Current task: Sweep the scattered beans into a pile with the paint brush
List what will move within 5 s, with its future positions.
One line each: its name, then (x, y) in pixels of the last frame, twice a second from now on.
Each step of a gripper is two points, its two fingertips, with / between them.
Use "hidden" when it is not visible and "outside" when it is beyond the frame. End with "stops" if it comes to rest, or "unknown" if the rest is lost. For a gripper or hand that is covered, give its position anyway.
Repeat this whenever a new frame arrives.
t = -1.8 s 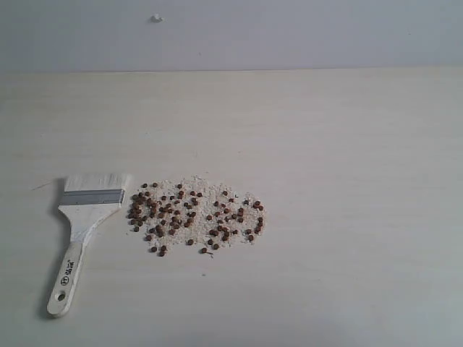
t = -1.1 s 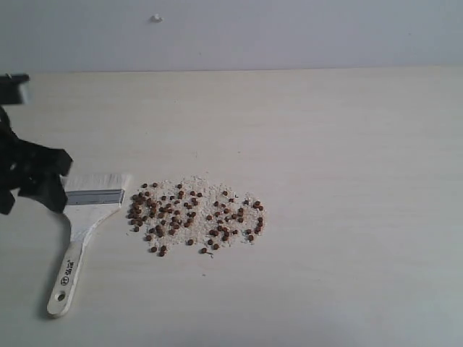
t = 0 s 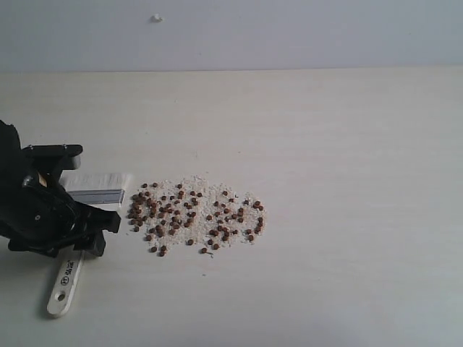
white paint brush: (85, 228) (85, 228) (84, 228) (87, 218) (90, 201) (86, 194) (80, 196) (75, 200) (71, 198) stops
robot's left gripper: (88, 256)/(131, 261) (89, 257)/(129, 261) (93, 258)/(120, 262) (102, 243)/(122, 247) (104, 203)/(124, 207) (103, 193)/(124, 198) (92, 206)/(113, 212) (86, 212)/(107, 218) (84, 200)/(105, 207) (82, 199)/(103, 206) (80, 201)/(101, 209)
robot's right gripper: outside outside outside outside outside outside outside outside outside outside (233, 169)/(237, 152)

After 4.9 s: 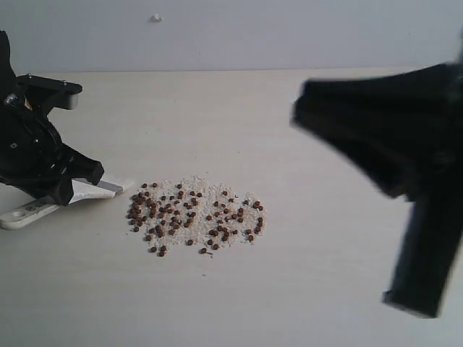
white paint brush: (69, 196) (68, 199) (66, 202) (64, 204) (64, 203) (64, 203) (67, 201) (74, 197) (75, 185) (100, 129) (153, 52)
robot's left gripper: (81, 200)/(102, 208) (76, 205)/(97, 213) (79, 206)/(100, 213) (79, 206)/(100, 214) (78, 208)/(99, 215) (77, 209)/(98, 217) (78, 208)/(99, 216) (87, 193)/(113, 202) (63, 124)/(128, 150) (34, 63)/(36, 63) (109, 109)/(109, 109)
robot's right gripper: (291, 111)/(296, 101) (117, 276)/(117, 244) (39, 281)/(39, 227) (12, 256)/(12, 201) (8, 281)/(1, 230) (0, 256)/outside (4, 238)/(2, 218) (14, 224)/(14, 213) (7, 214)/(7, 203) (9, 144)/(12, 131) outside

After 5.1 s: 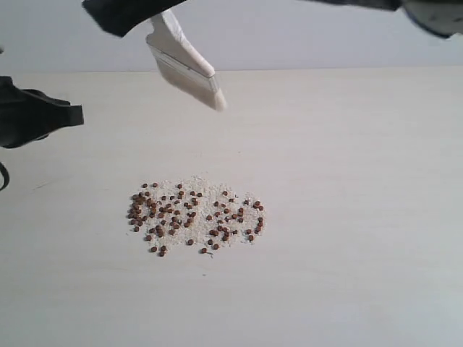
white paint brush: (172, 40) (207, 52) (207, 53) (248, 74) (289, 95) (321, 122) (310, 167) (264, 182) (227, 178) (254, 168) (294, 172)
brown beans and white grains: (195, 215) (195, 215) (195, 215) (195, 215) (195, 215) (195, 215) (195, 215) (193, 216) (180, 219) (174, 220) (174, 220)
robot's left gripper: (107, 115)/(107, 115) (16, 156)/(16, 156) outside outside outside stops
robot's right gripper: outside outside outside outside outside (306, 59)/(317, 55) (289, 105)/(299, 101) (258, 114)/(268, 112) (214, 98)/(224, 98) (222, 77)/(232, 76) (277, 100)/(287, 97)

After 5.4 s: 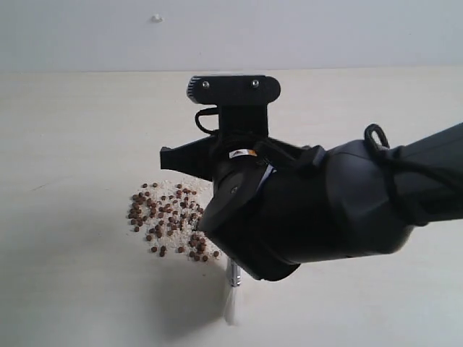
white paint brush: (233, 239) (226, 230) (218, 220) (211, 217) (203, 217) (197, 211) (194, 155) (209, 108) (208, 110) (200, 117) (191, 116)
robot's right gripper: (228, 138)/(237, 137) (226, 124)/(236, 124) (222, 68)/(233, 65) (171, 130)/(181, 126) (175, 127)/(184, 122) (169, 123)/(178, 120) (152, 62)/(162, 57) (158, 2)/outside (163, 56)/(170, 50) (136, 98)/(141, 90) (126, 118)/(130, 110)

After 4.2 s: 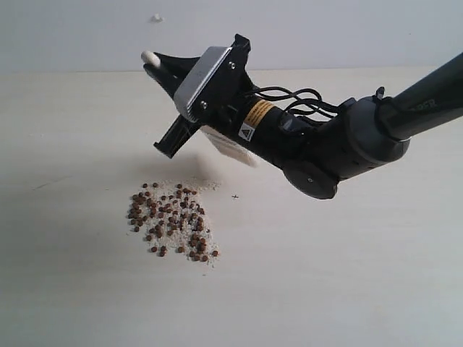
white paint brush: (205, 118) (196, 117) (187, 116) (168, 124) (142, 137) (123, 149) (128, 153) (133, 157) (121, 118) (105, 69) hidden
robot's right gripper: (145, 69)/(150, 62) (135, 112)/(140, 104) (121, 103)/(127, 96) (65, 76)/(68, 65) (52, 151)/(50, 141) (52, 150)/(51, 141) (52, 157)/(52, 149) (46, 146)/(46, 138) (27, 83)/(29, 75) outside outside

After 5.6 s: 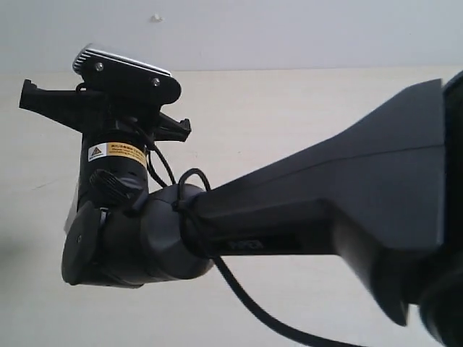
white paint brush: (98, 163) (90, 145) (96, 145) (102, 145) (111, 151) (126, 174) (130, 168) (130, 157) (135, 153) (128, 126) (158, 90)
robot's right gripper: (106, 64)/(117, 68) (84, 44)/(95, 45) (107, 76)/(116, 77) (116, 71)/(125, 69) (108, 65)/(117, 66) (124, 93)/(132, 92) (115, 81)/(124, 80) (126, 65)/(135, 66) (132, 69)/(141, 69) (124, 41)/(133, 40) (81, 8)/(90, 3)

